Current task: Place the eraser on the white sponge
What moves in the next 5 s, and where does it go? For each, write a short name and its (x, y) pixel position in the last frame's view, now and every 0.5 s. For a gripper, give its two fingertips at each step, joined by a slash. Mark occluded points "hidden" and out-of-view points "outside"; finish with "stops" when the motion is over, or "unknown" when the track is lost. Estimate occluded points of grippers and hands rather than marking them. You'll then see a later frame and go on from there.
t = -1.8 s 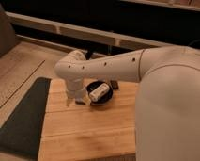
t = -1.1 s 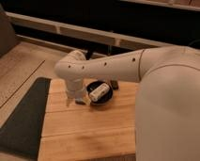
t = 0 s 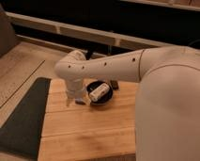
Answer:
robot's right gripper: (67, 106)/(87, 104) (67, 106)/(87, 104) (69, 102)/(87, 96) (89, 83)/(107, 79) (90, 85)/(108, 81) (108, 72)/(125, 71) (112, 70)/(129, 70) (120, 70)/(136, 71) (118, 73)/(133, 74) (115, 75)/(129, 76) (111, 77)/(125, 78)

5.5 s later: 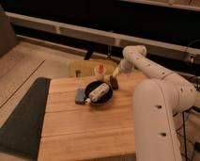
black eraser: (114, 82) (114, 83) (114, 83) (115, 81) (116, 76) (118, 71) (100, 69) (86, 77) (79, 83) (76, 86) (73, 90)
robot's right gripper: (110, 77)/(123, 76) (107, 80)/(120, 78) (108, 83)/(121, 82) (104, 86)/(113, 84) (109, 83)/(111, 83) (118, 73)/(119, 73) (98, 69)/(99, 69) (81, 81)/(82, 80) (80, 83)/(81, 82) (73, 89)/(74, 88) (70, 92)/(71, 92)

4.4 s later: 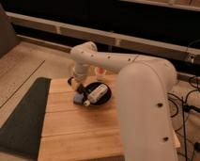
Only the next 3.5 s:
black eraser: (76, 86) (73, 89) (71, 92) (70, 95) (73, 93) (74, 94) stops
robot's right gripper: (75, 87)/(76, 87) (70, 92)/(71, 91) (70, 95)/(70, 94) (70, 97)/(70, 97) (72, 95)/(73, 94) (74, 96)/(75, 95) (72, 98)/(77, 94) (68, 100)/(80, 91)

